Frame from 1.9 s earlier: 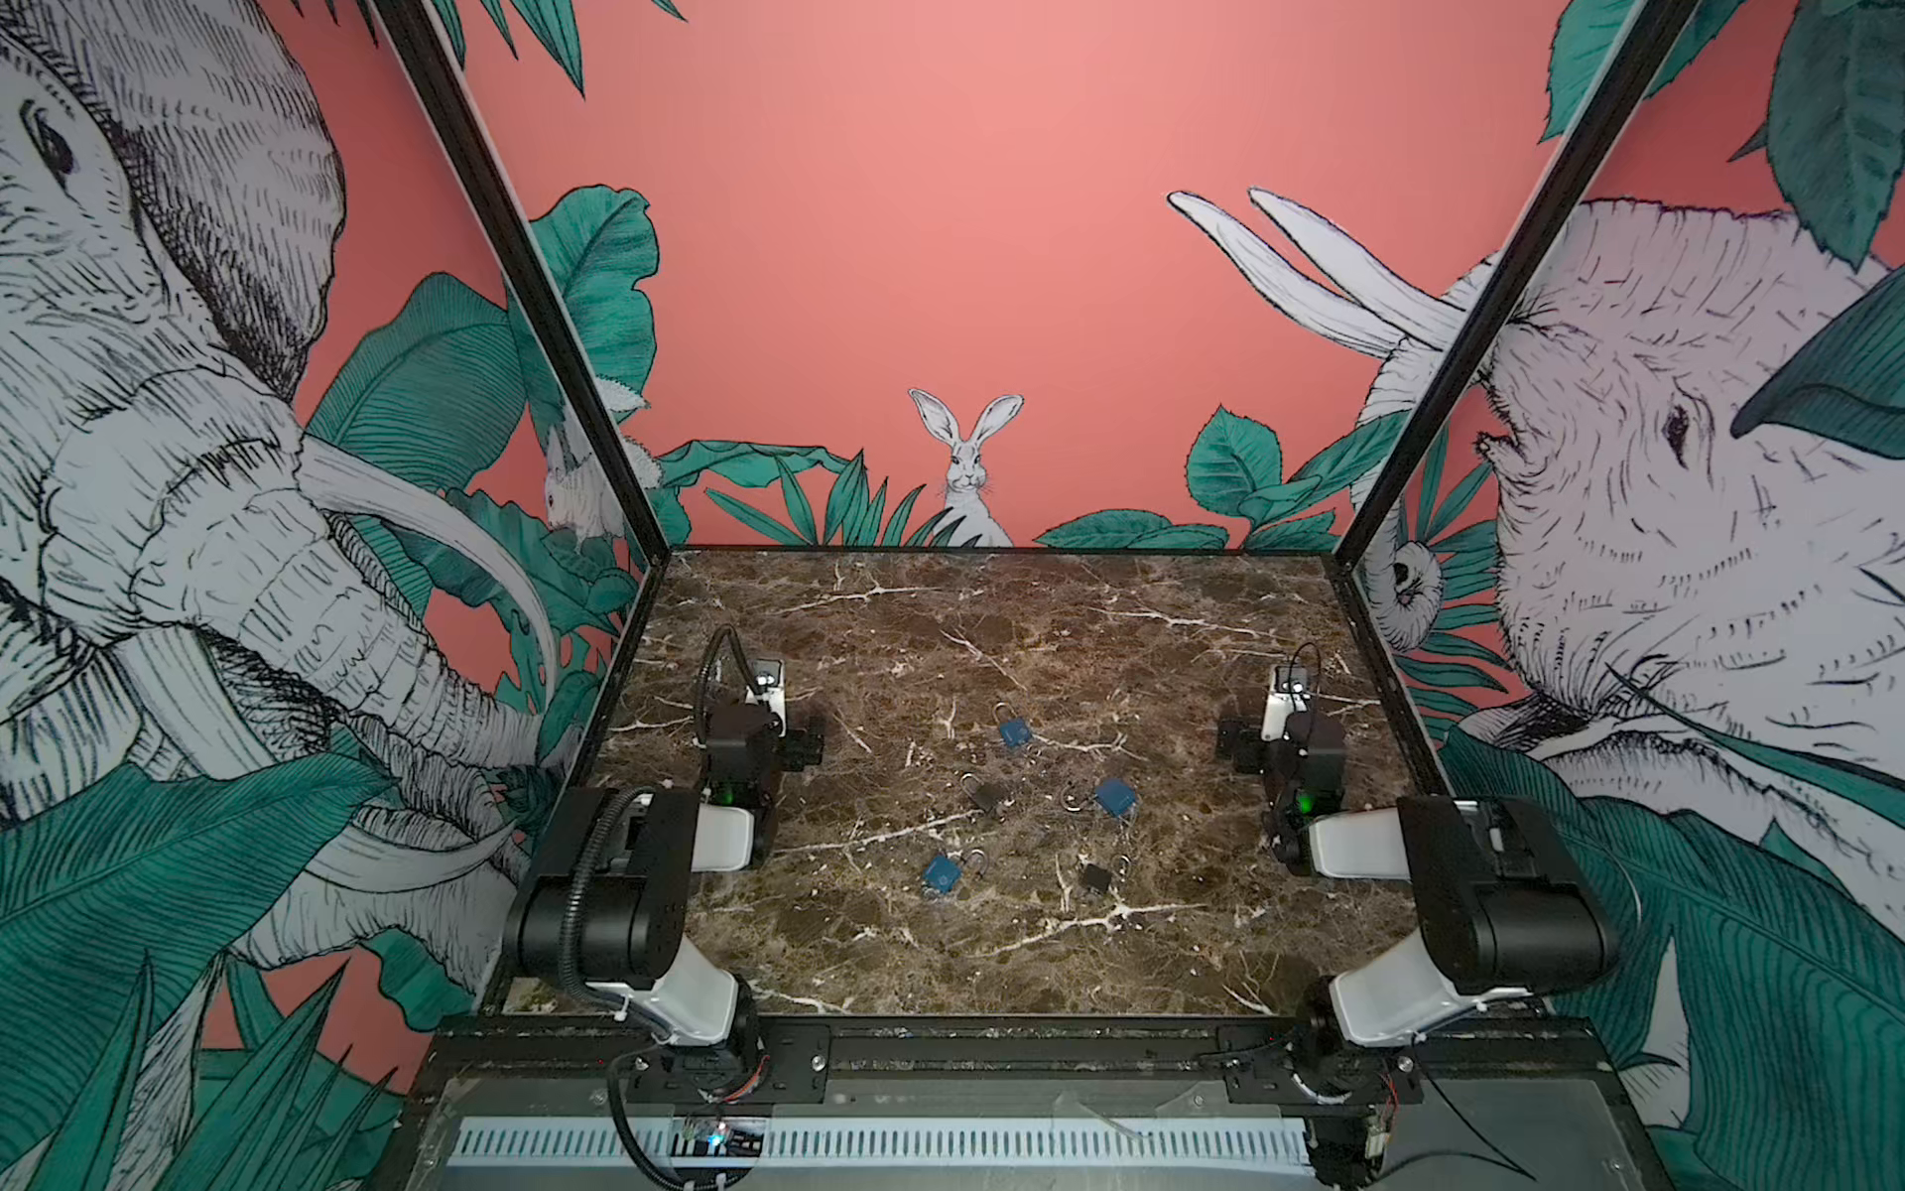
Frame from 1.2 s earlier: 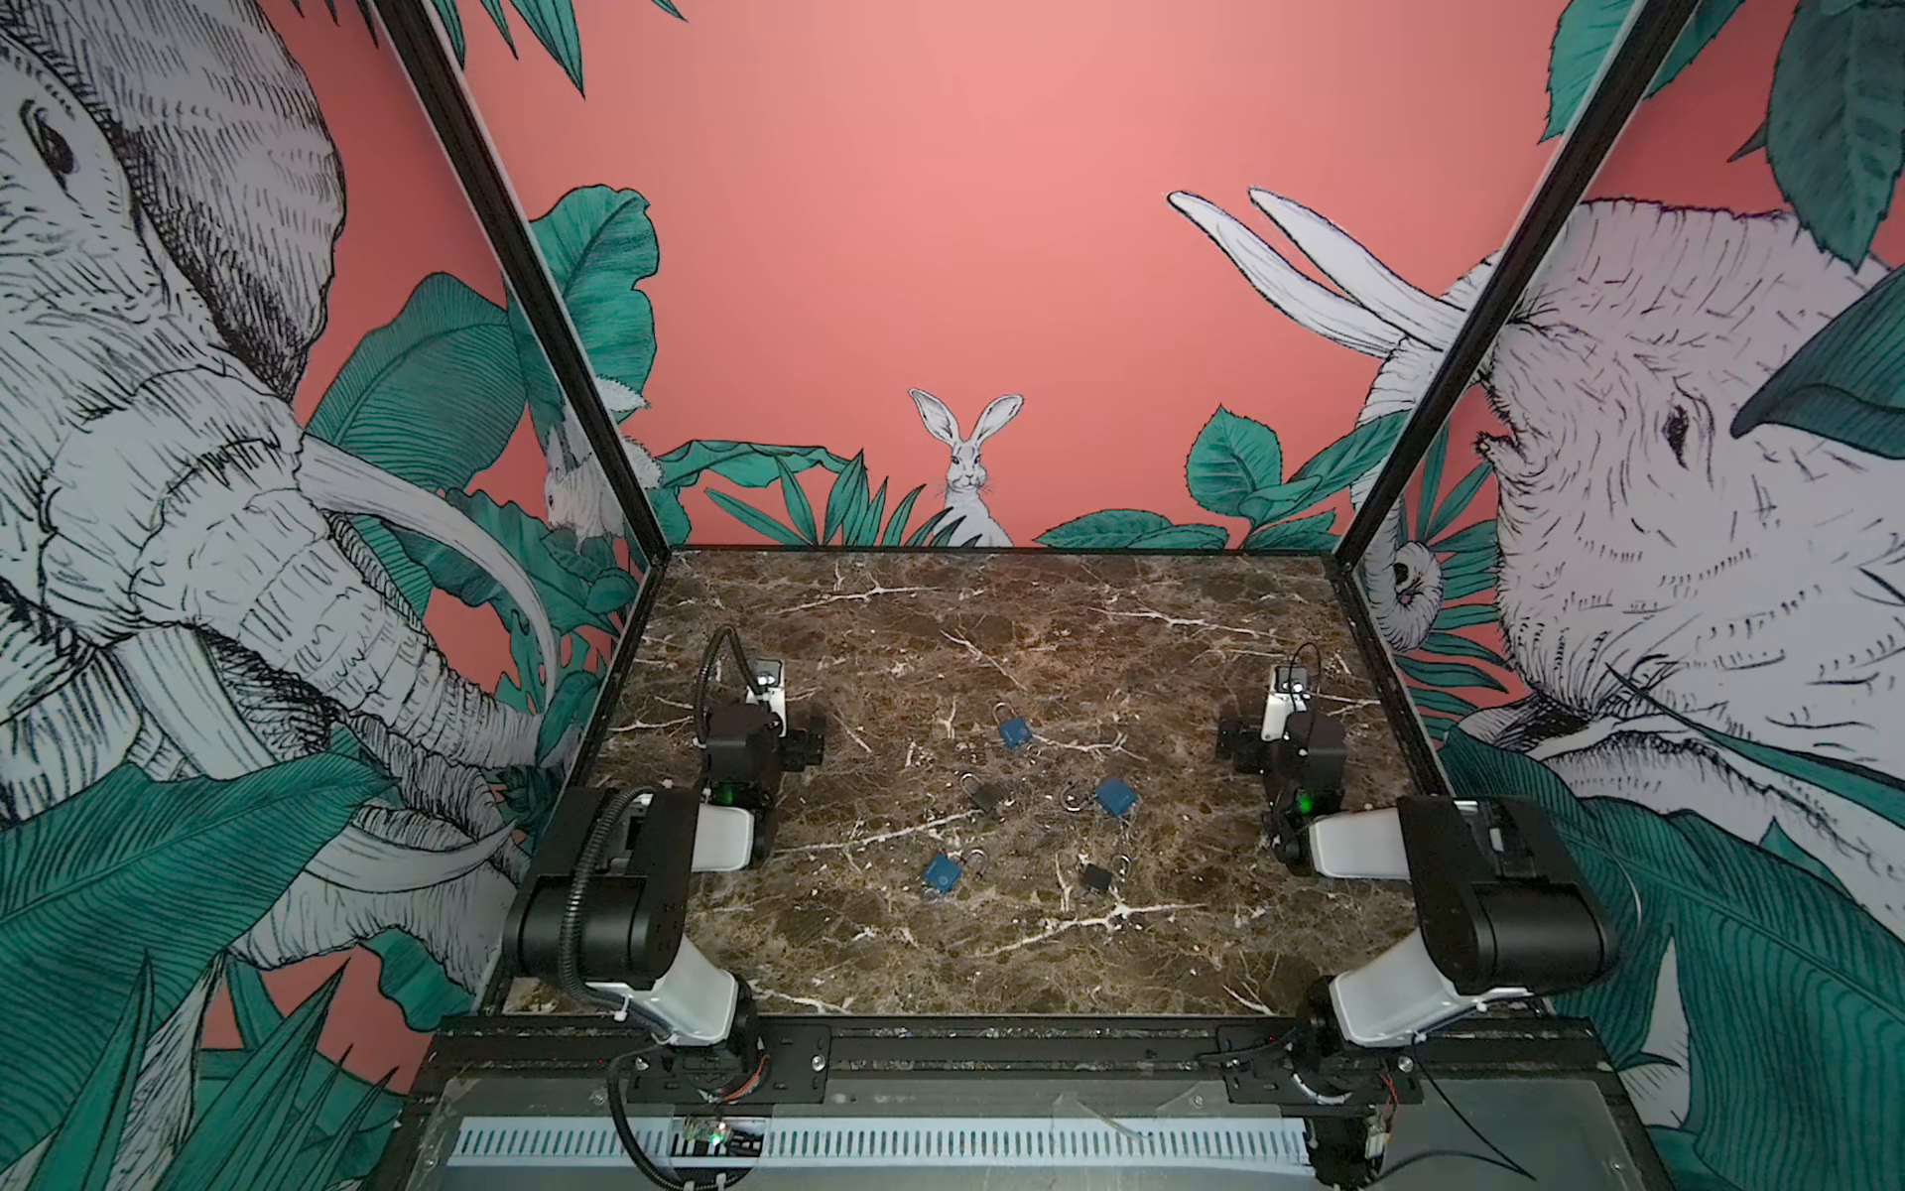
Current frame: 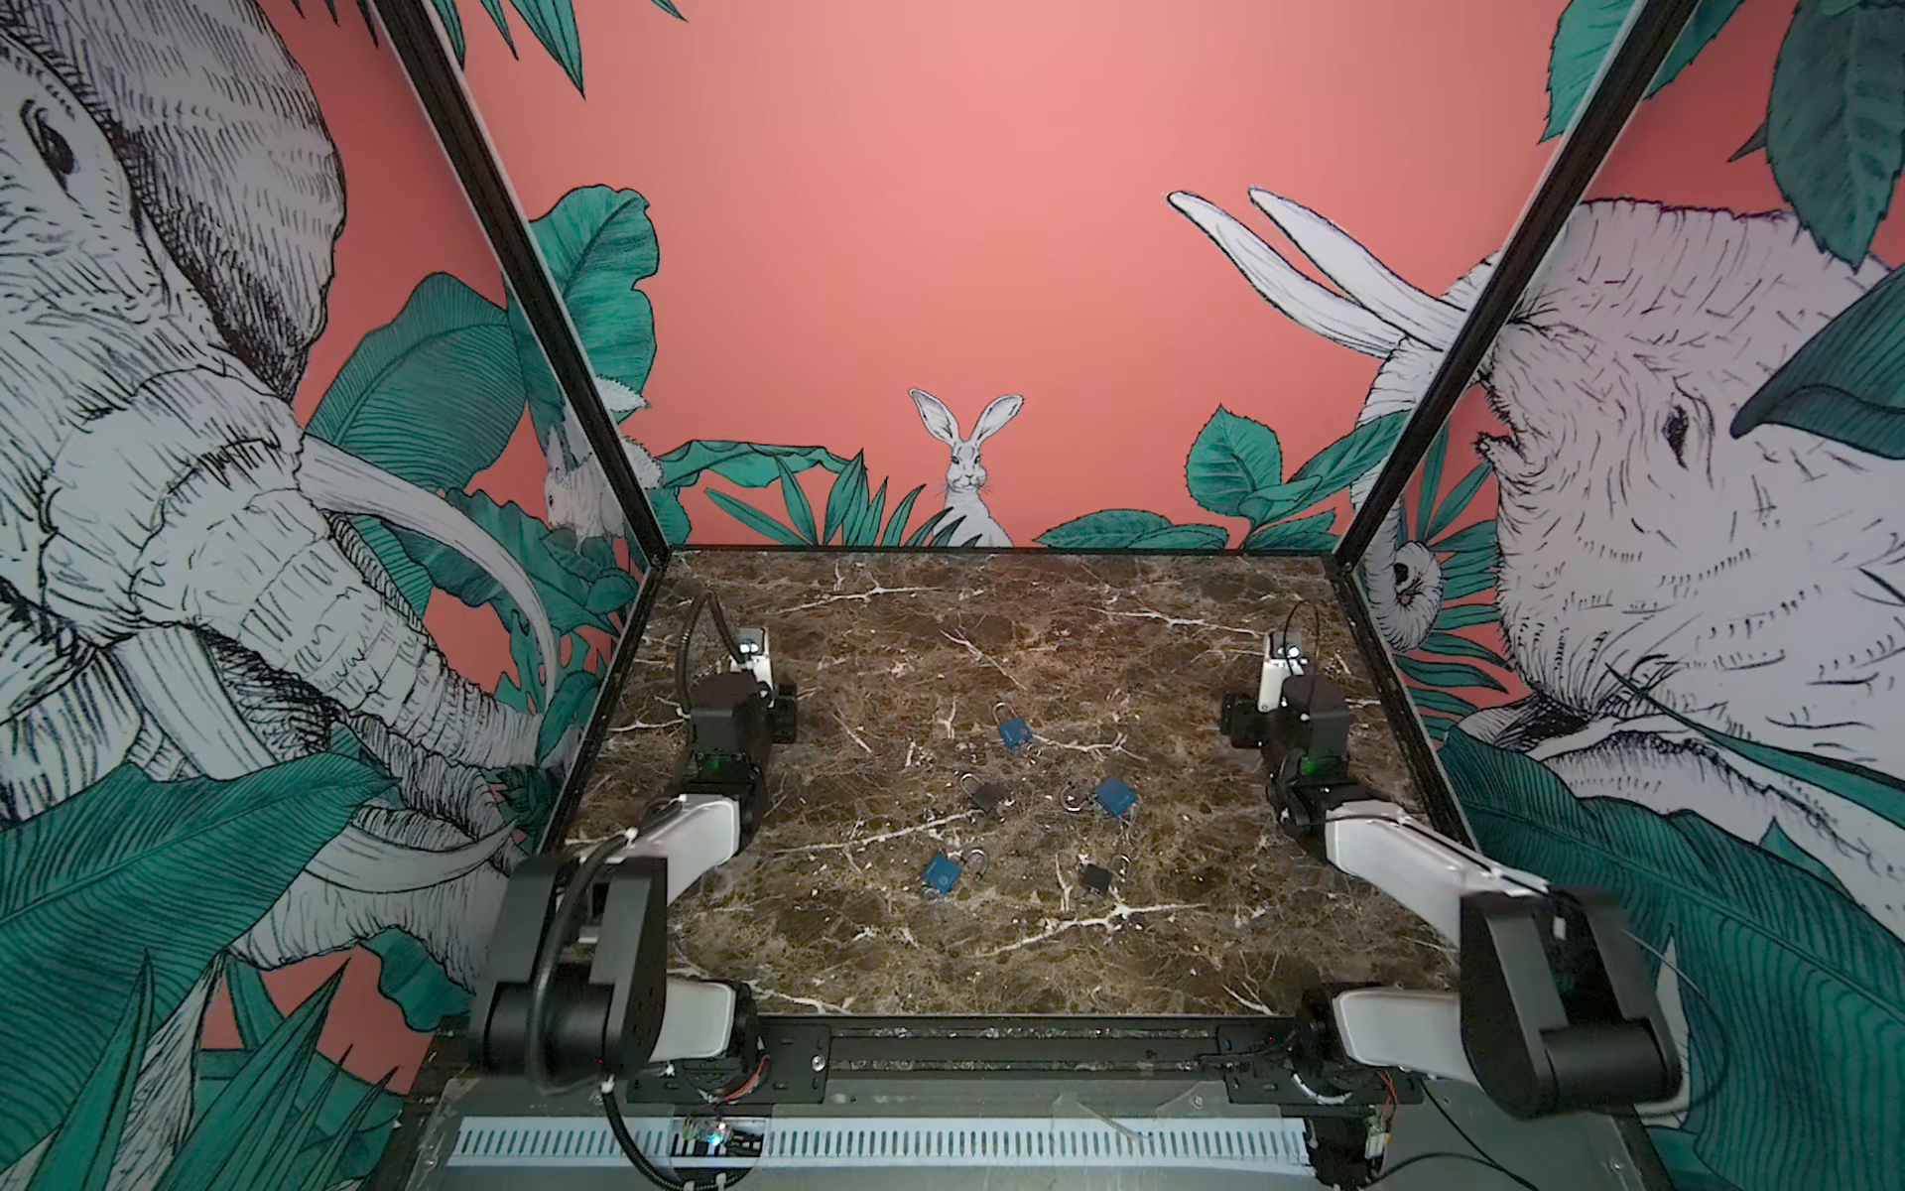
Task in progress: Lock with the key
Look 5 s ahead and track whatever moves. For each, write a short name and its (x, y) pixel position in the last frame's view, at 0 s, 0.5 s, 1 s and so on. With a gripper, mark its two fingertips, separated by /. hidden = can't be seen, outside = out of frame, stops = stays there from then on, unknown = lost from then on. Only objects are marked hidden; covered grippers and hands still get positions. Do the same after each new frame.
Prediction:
left gripper: (750, 712)/(774, 712) (790, 719)/(814, 719) (805, 742)/(829, 742) (814, 747)/(838, 747) (820, 745)/(844, 745) (822, 742)/(845, 742) (822, 741)/(845, 741) (822, 741)/(845, 741) (838, 746)/(862, 753) (928, 762)/(942, 773) (1009, 772)/(1016, 784)
right gripper: (1244, 718)/(1268, 718) (1150, 799)/(1171, 785) (1112, 861)/(1133, 843) (1088, 884)/(1109, 864) (1081, 887)/(1102, 866) (1081, 885)/(1099, 868) (1082, 883)/(1097, 871) (1083, 881)/(1095, 872) (1076, 865)/(1088, 856) (1067, 839)/(1077, 830) (1056, 831)/(1065, 822)

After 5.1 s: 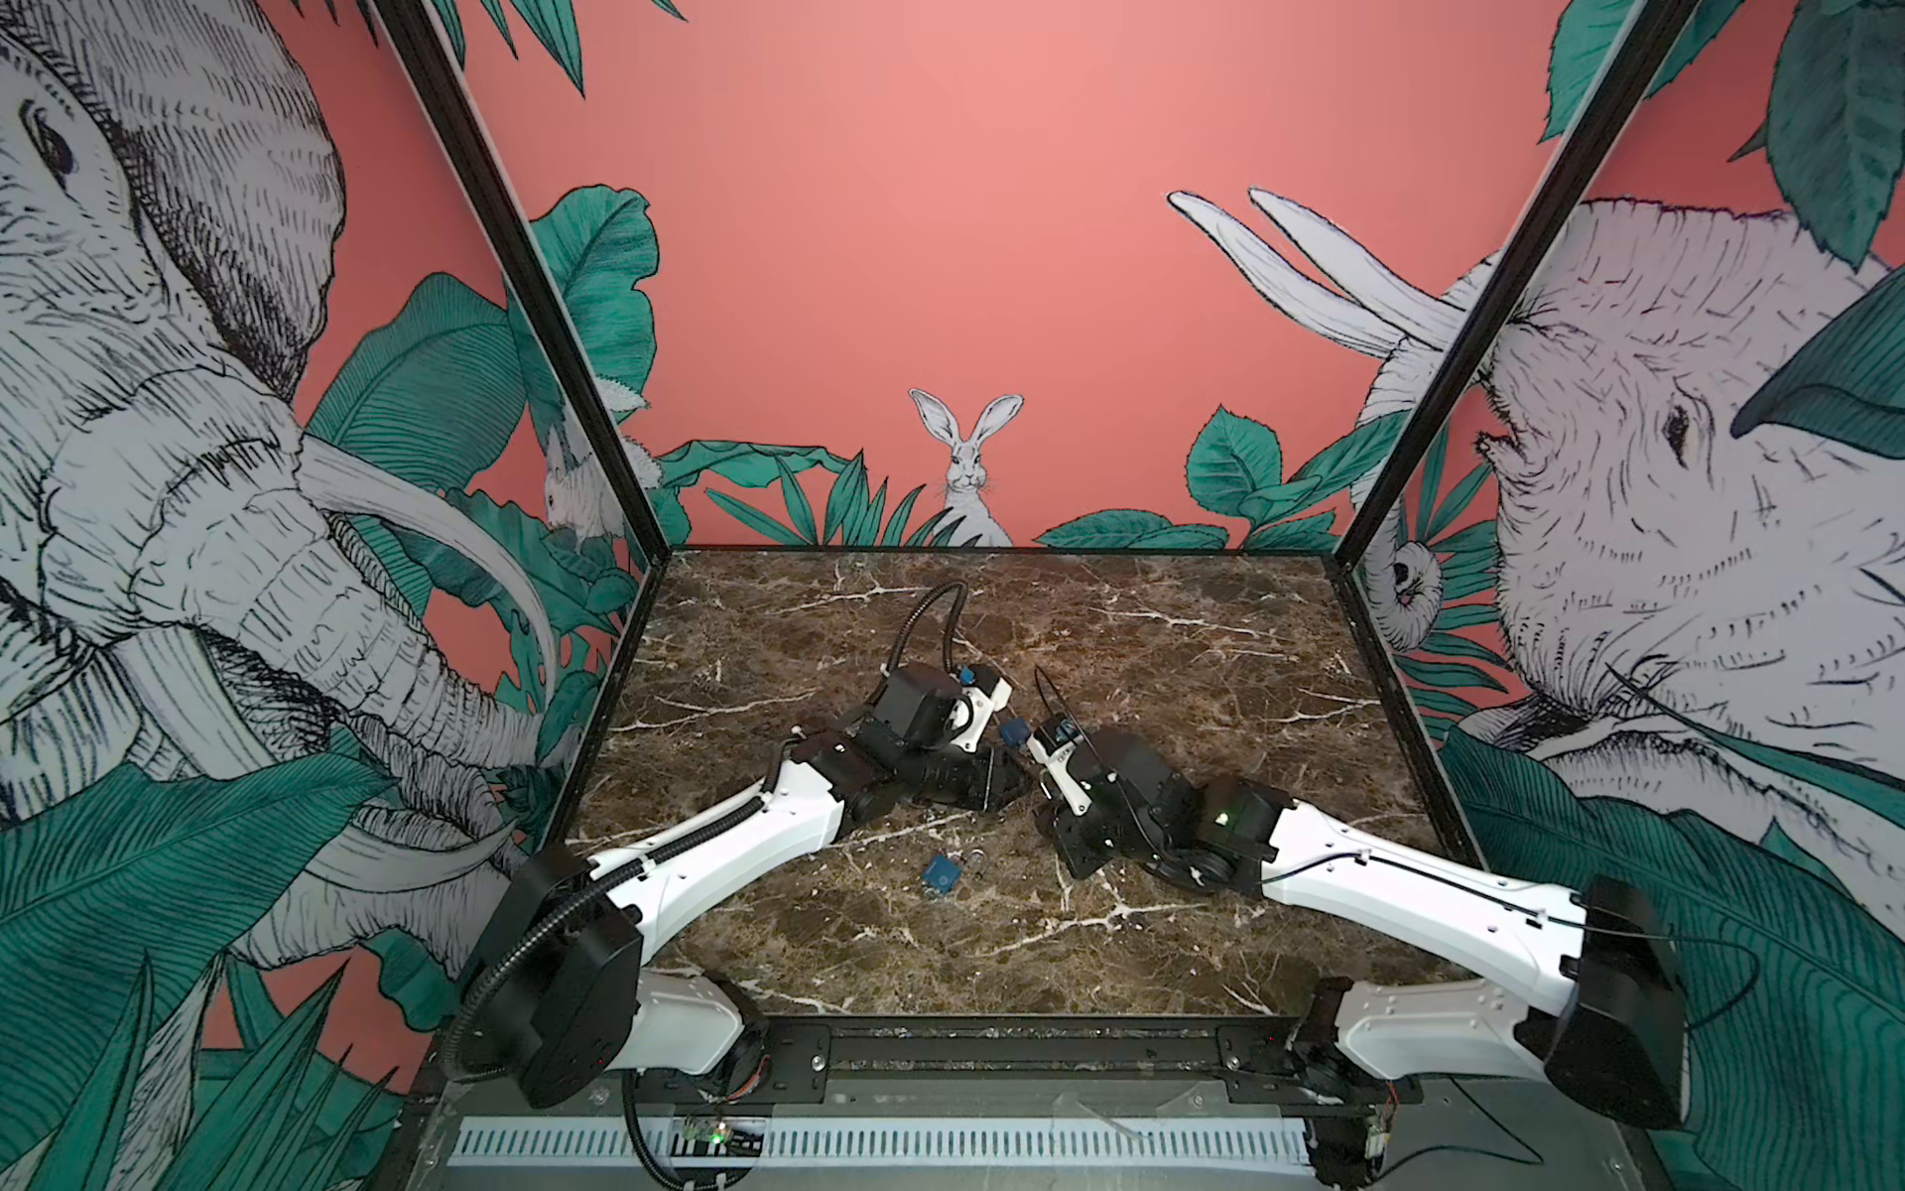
small black padlock: hidden hidden hidden hidden (1075, 795) (1062, 782) (1047, 765) (1045, 749) stops
left gripper: (1024, 774)/(1030, 786) (1037, 770)/(1042, 783) (1046, 769)/(1049, 783) (1048, 766)/(1051, 781) (1045, 746)/(1046, 759) (1045, 722)/(1045, 734) (1045, 716)/(1045, 728) (1049, 711)/(1049, 723) (1055, 708)/(1055, 720) (1059, 706)/(1059, 718) (1031, 684)/(1031, 696)
right gripper: (1054, 831)/(1063, 822) (1054, 831)/(1063, 822) (1054, 831)/(1063, 822) (1054, 826)/(1063, 817) (1073, 808)/(1079, 799) (1064, 794)/(1071, 785) (1047, 777)/(1056, 768) (1045, 762)/(1054, 753) stops

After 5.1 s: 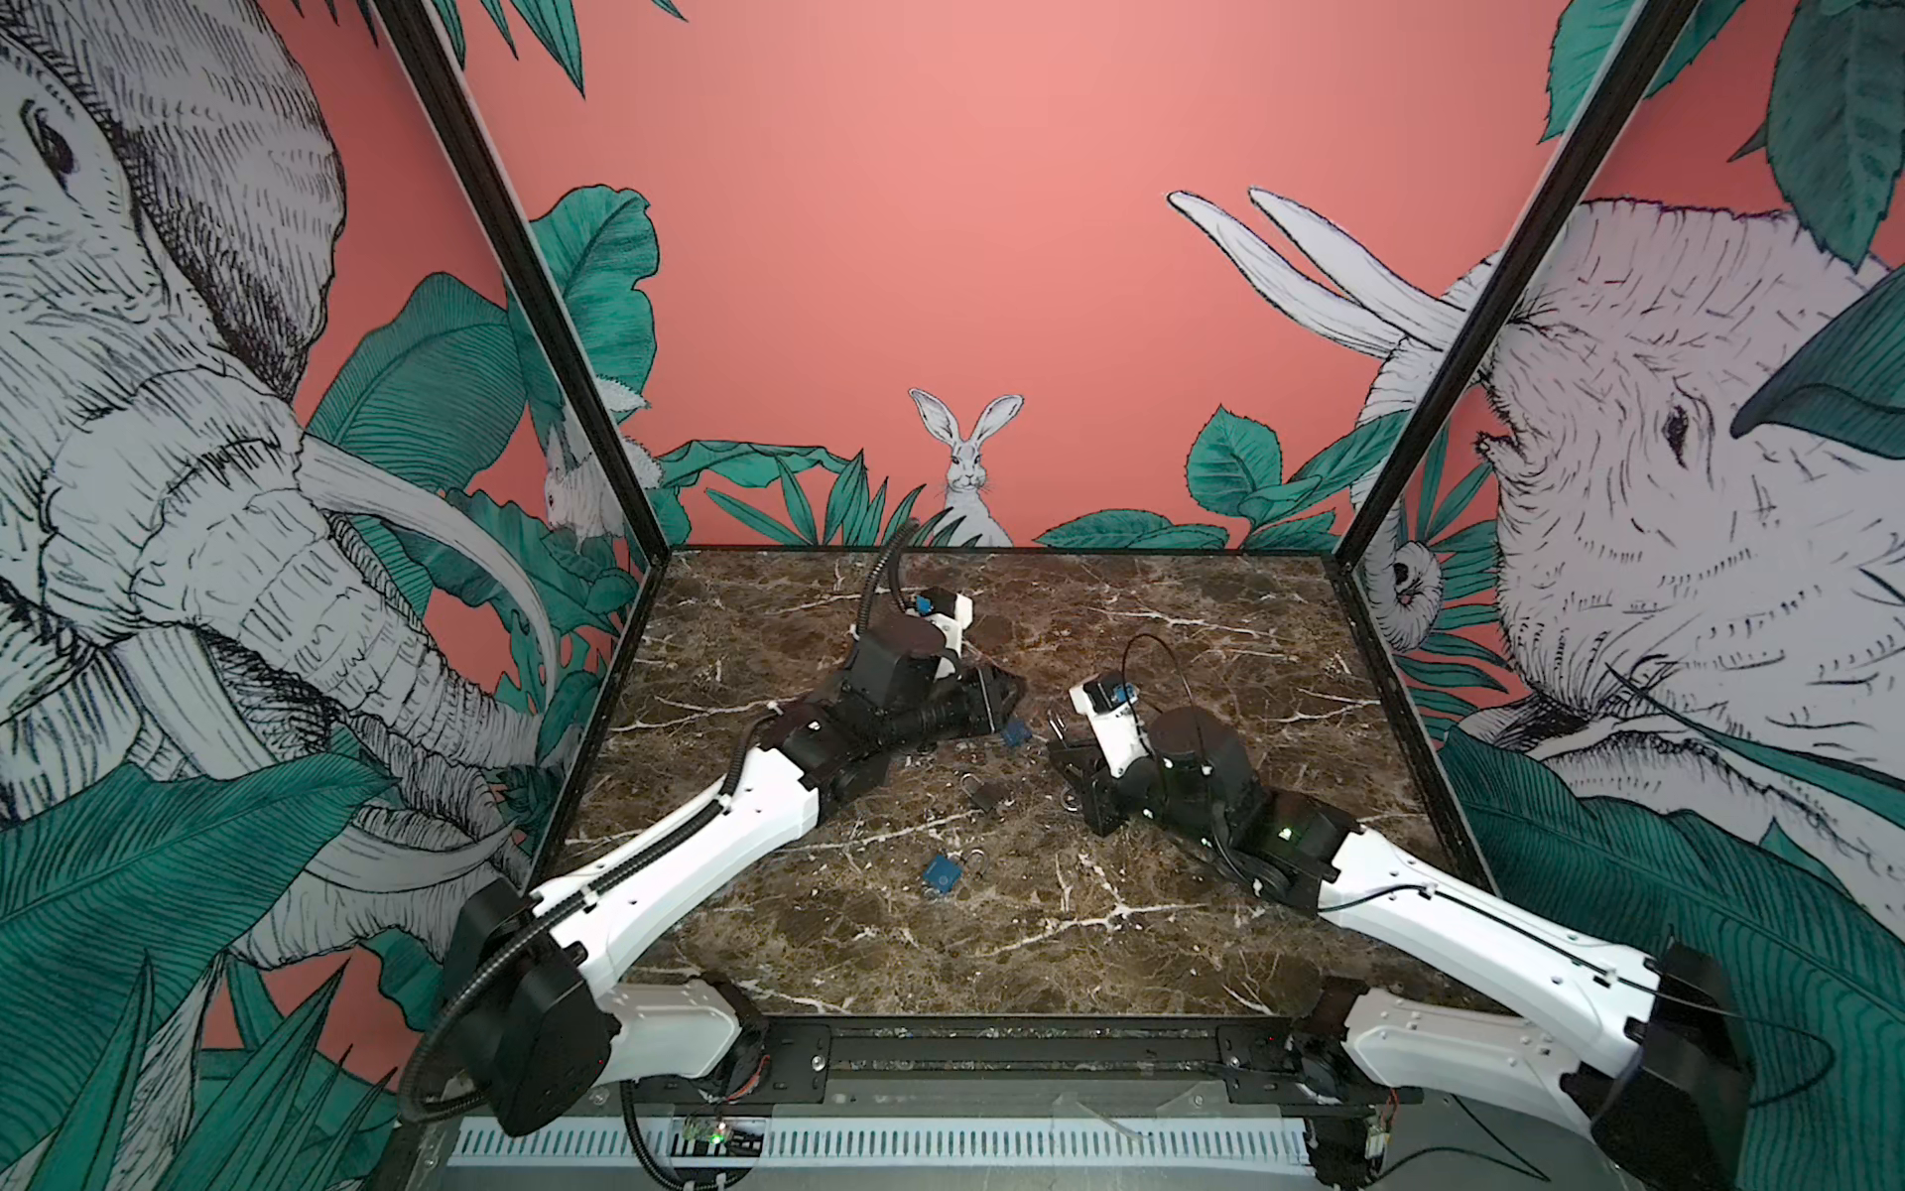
small black padlock: (1054, 741) (1039, 777) stops
left gripper: (1024, 679)/(1024, 691) (1033, 703)/(1033, 715) (1051, 729)/(1051, 738) (1048, 734)/(1048, 743) (1046, 739)/(1046, 748) (1042, 741)/(1042, 754) (1036, 740)/(1037, 760) stops
right gripper: (1051, 753)/(1060, 744) (1036, 792)/(1045, 783) stops

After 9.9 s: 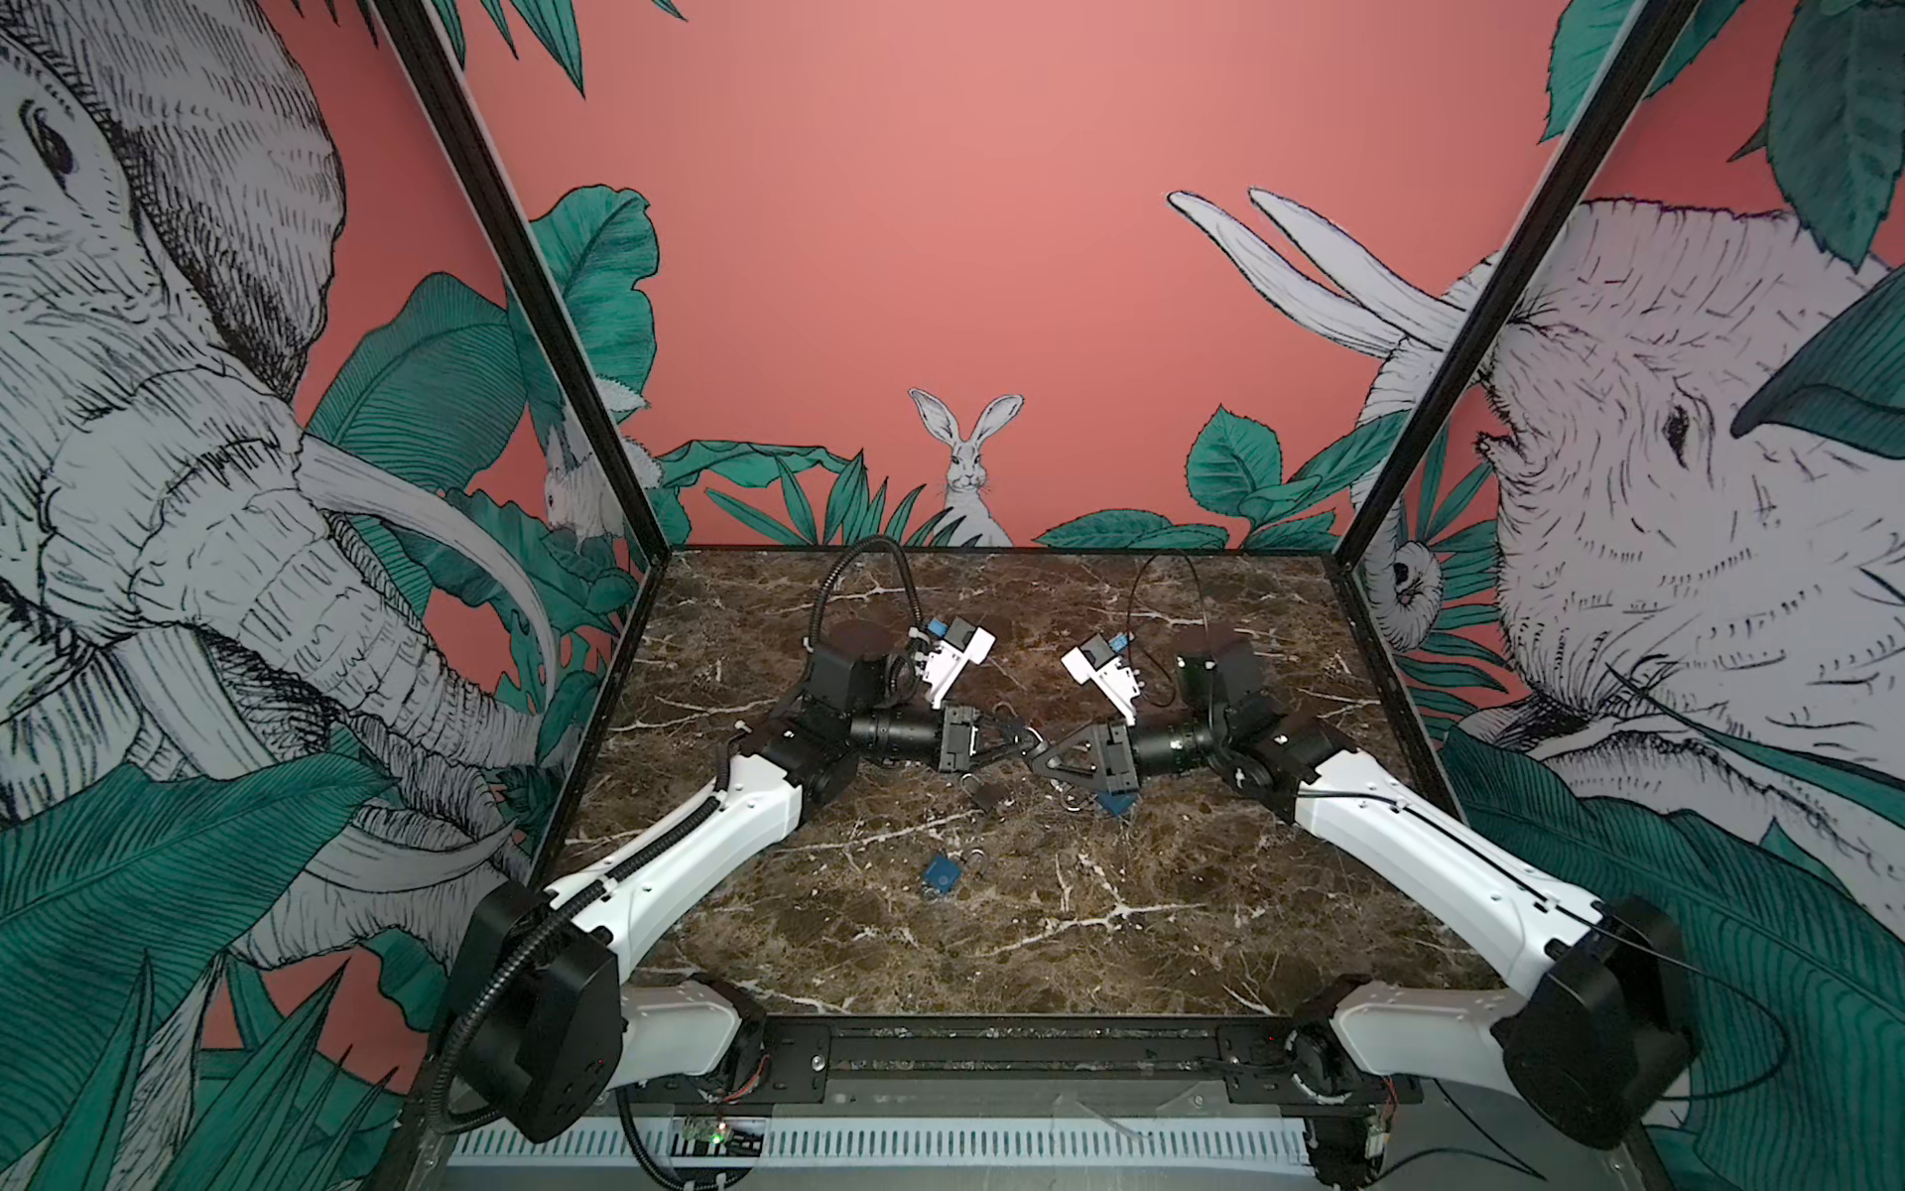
small black padlock: (1030, 744) (1030, 740) (1033, 728) (1034, 722) (1031, 712) (1009, 684) (1059, 698) (1134, 717) (1158, 722) (1158, 733) (1158, 738)
left gripper: (1018, 727)/(1021, 747) (1016, 725)/(1019, 739) (1020, 713)/(1023, 723) (1022, 704)/(1024, 713) (1019, 692)/(1019, 701) (995, 670)/(997, 679) (1051, 682)/(1051, 691) (1136, 701)/(1130, 710) (1159, 707)/(1152, 716) (1161, 716)/(1153, 722) (1150, 692)/(1137, 702)
right gripper: (1036, 762)/(1042, 753) (1038, 761)/(1044, 752) (1055, 749)/(1058, 740) (1057, 746)/(1060, 735) (1058, 745)/(1062, 732) (1066, 747)/(1071, 732) (1144, 742)/(1150, 729) (1218, 745)/(1226, 733) stops

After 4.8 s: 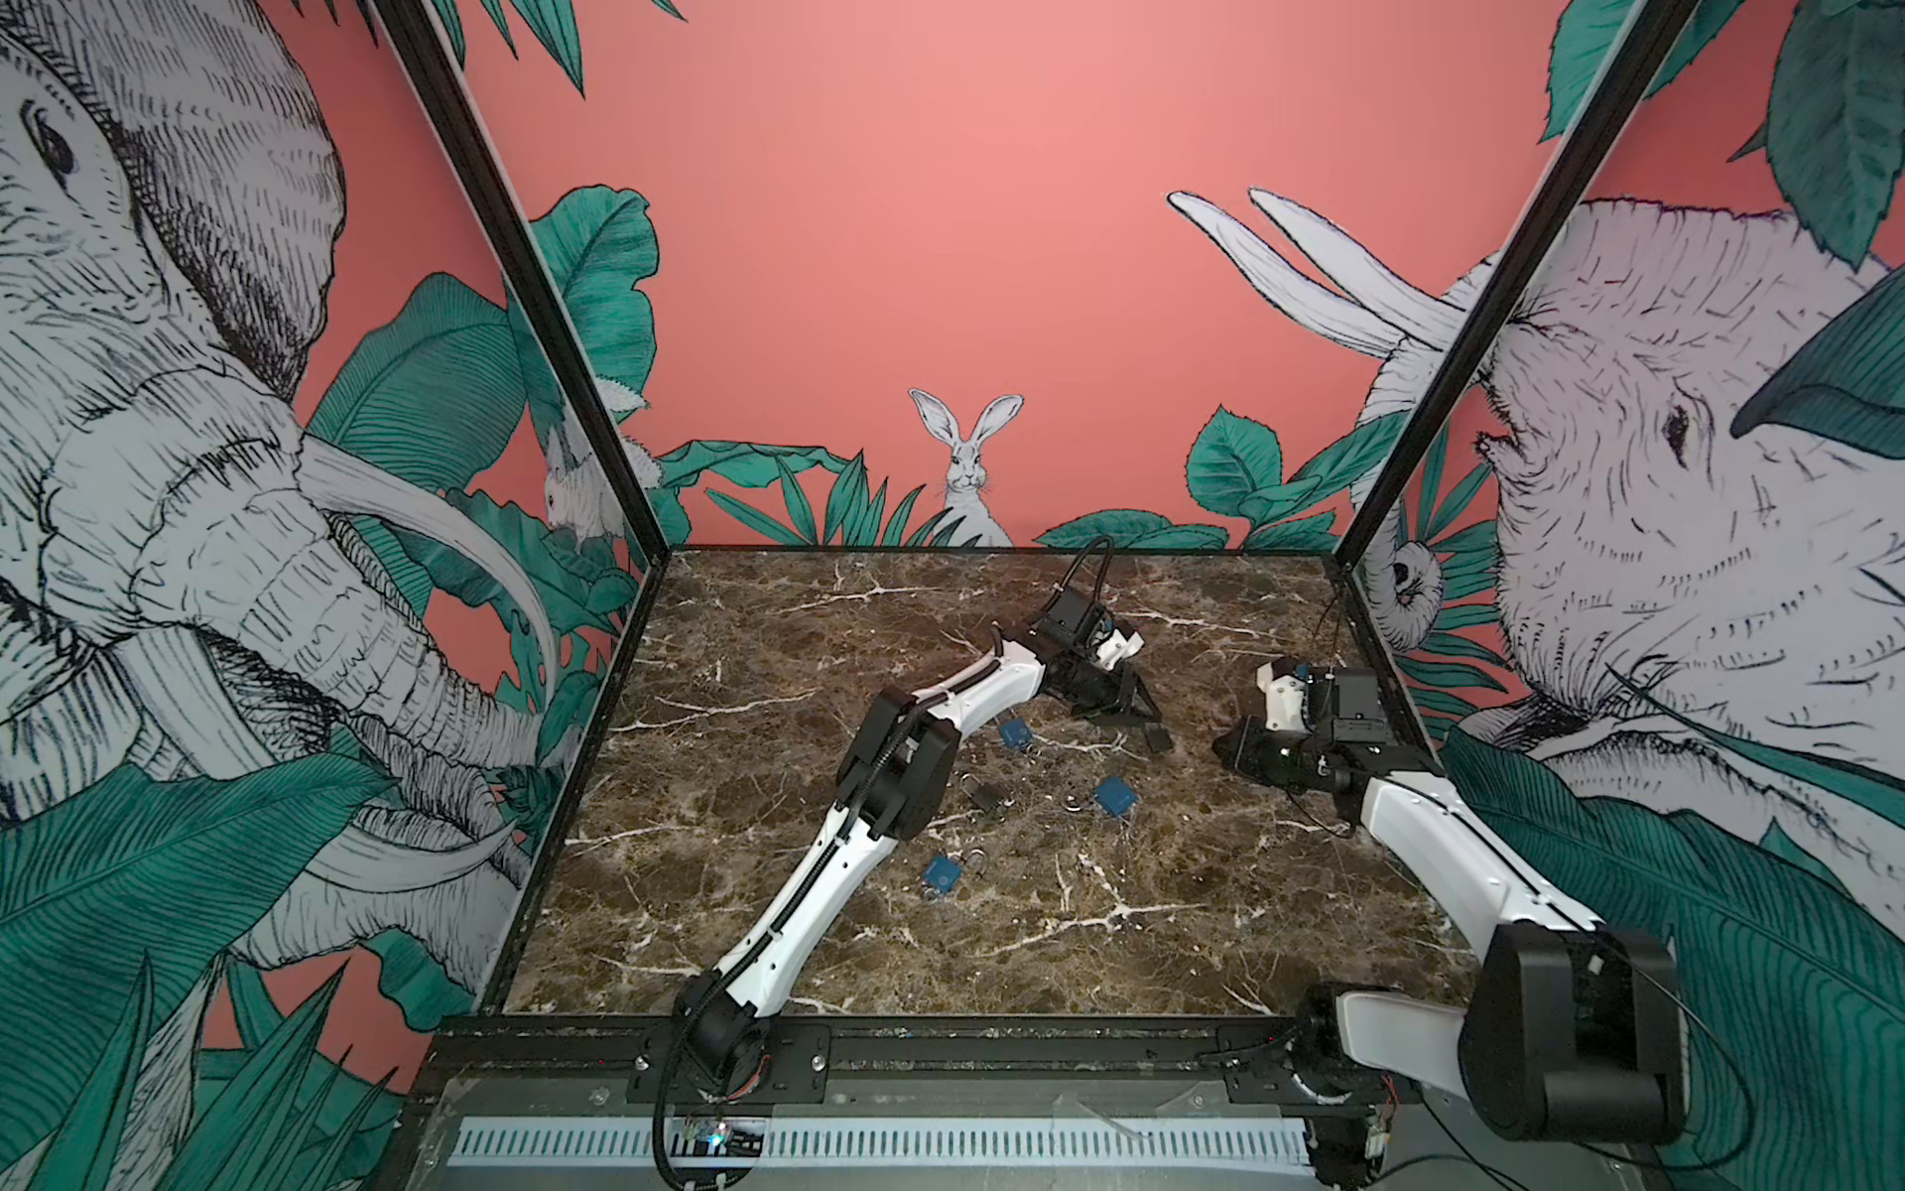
left gripper: (1161, 715)/(1146, 724) (1134, 658)/(1123, 669) (1110, 613)/(1101, 625) (1089, 623)/(1081, 635) (1063, 639)/(1056, 651) (1038, 662)/(1033, 674) (1015, 693)/(1009, 705) stops
right gripper: (1211, 747)/(1220, 735) (1195, 742)/(1204, 730) (1181, 739)/(1190, 727) (1180, 748)/(1188, 735) (1181, 759)/(1190, 745) (1168, 767)/(1178, 752) (1135, 770)/(1147, 755) (1116, 773)/(1130, 759) (1120, 798)/(1133, 781) (1114, 806)/(1128, 788) (1105, 807)/(1122, 791)

